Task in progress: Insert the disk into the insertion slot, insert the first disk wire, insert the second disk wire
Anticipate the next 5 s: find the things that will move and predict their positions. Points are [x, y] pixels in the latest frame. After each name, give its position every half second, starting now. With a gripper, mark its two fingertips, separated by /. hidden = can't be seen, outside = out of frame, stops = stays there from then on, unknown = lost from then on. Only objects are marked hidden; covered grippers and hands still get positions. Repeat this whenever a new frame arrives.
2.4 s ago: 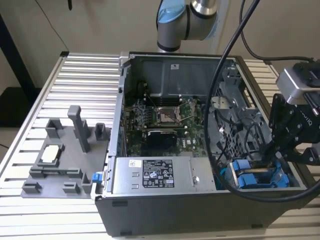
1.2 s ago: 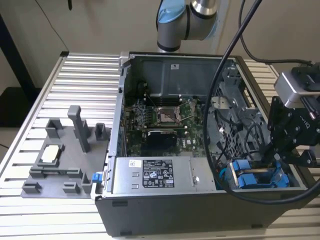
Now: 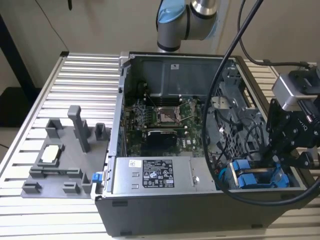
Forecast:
gripper: [255, 154]/[256, 157] [255, 154]/[256, 157] [255, 151]/[258, 158] [260, 146]/[263, 152] [265, 139]/[268, 145] [270, 133]/[273, 140] [270, 133]/[274, 139] [269, 131]/[273, 137] [267, 126]/[270, 133] [264, 121]/[267, 127] [262, 118]/[265, 124]

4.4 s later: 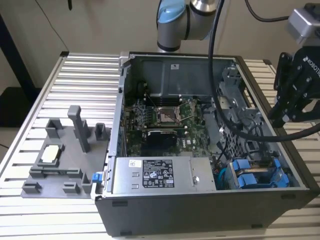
gripper: [264, 122]/[267, 128] [262, 118]/[265, 124] [262, 118]/[265, 124] [258, 118]/[261, 124] [251, 118]/[254, 124] [245, 118]/[247, 124] [238, 118]/[240, 124] [231, 118]/[233, 123] [231, 118]/[233, 123] stops

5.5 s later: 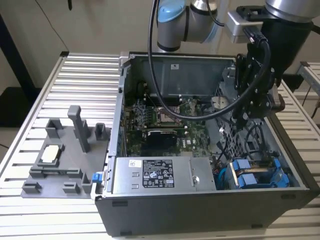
gripper: [228, 121]/[230, 126] [227, 122]/[230, 128] [227, 123]/[229, 128] [227, 124]/[229, 129] [225, 125]/[227, 130] [224, 125]/[227, 130] [225, 125]/[228, 130] [224, 126]/[227, 131] stops

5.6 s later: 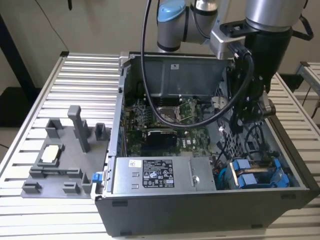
black disk wire: [226, 121] [227, 121] [228, 123] [229, 125] [230, 125] [230, 125] [230, 126] [231, 126] [233, 127] [235, 128] [237, 130]
gripper: [225, 129]/[226, 131] [226, 132]/[227, 134] [229, 136]/[230, 137] [231, 139]/[232, 141] [232, 140]/[233, 142] [232, 140]/[233, 142] [232, 140]/[233, 142] [233, 140]/[234, 142] [235, 142]/[237, 144] [238, 144]/[239, 146] [240, 146]/[241, 148]

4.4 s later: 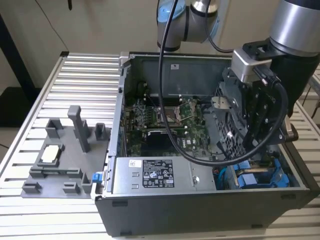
black disk wire: [234, 127] [236, 129] [238, 131] stops
gripper: [237, 144]/[238, 146] [240, 146]/[241, 148] [242, 148]/[243, 150] [244, 151]/[245, 153] [243, 149]/[244, 151] [242, 146]/[243, 148] [240, 146]/[241, 148] [241, 147]/[242, 149] stops

